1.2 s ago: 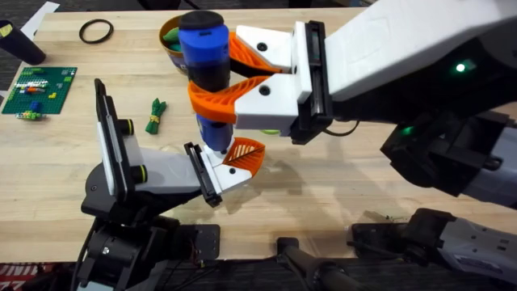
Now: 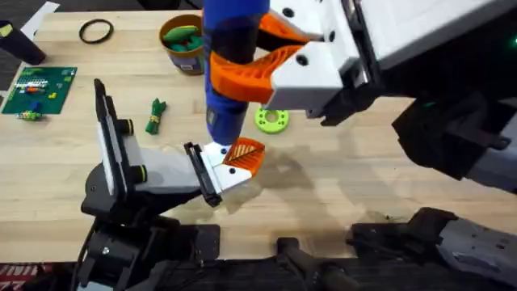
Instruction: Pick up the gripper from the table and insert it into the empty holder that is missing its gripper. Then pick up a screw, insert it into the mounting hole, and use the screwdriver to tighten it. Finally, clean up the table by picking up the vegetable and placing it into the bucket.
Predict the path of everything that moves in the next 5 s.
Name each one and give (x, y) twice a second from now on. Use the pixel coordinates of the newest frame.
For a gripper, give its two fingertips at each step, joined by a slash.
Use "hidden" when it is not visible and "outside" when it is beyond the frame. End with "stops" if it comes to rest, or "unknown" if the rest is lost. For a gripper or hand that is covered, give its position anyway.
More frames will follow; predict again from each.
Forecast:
blue and black electric screwdriver: (231, 53) (215, 77) (215, 77) (216, 79) (216, 80) (216, 82) (212, 85) (205, 82) (201, 81) (199, 80) (195, 78)
right gripper: (212, 60)/(222, 19) (197, 80)/(204, 46) (197, 81)/(204, 46) (198, 85)/(205, 50) (198, 88)/(205, 52) (199, 90)/(205, 53) (195, 97)/(201, 59) (187, 94)/(192, 56) (183, 93)/(187, 55) (179, 92)/(184, 54) (174, 86)/(179, 49)

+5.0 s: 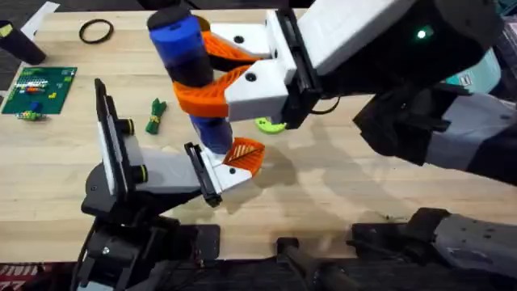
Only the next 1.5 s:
blue and black electric screwdriver: (195, 78) (192, 75) (199, 81) (205, 87)
right gripper: (174, 86)/(179, 49) (173, 82)/(178, 47) (181, 92)/(185, 55) (190, 102)/(192, 63)

